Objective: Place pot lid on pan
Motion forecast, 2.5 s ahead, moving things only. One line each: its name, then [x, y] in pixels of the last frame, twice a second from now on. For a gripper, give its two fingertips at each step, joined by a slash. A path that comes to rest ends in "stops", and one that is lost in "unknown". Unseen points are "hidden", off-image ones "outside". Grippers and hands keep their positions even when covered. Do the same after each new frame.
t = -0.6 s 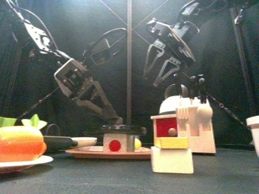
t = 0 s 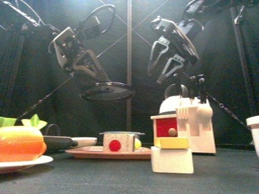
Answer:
glass pot lid: [107, 92] [92, 105] [83, 130] [82, 132] [82, 135] [82, 137]
left gripper: [104, 85]/[110, 83] [91, 102]/[97, 101] [81, 128]/[87, 128] [80, 130]/[86, 129] [80, 132]/[86, 132] [79, 134]/[86, 134]
right gripper: [149, 75]/[159, 83] [151, 78]/[160, 85] [158, 80]/[167, 87] [159, 82]/[167, 89] stops

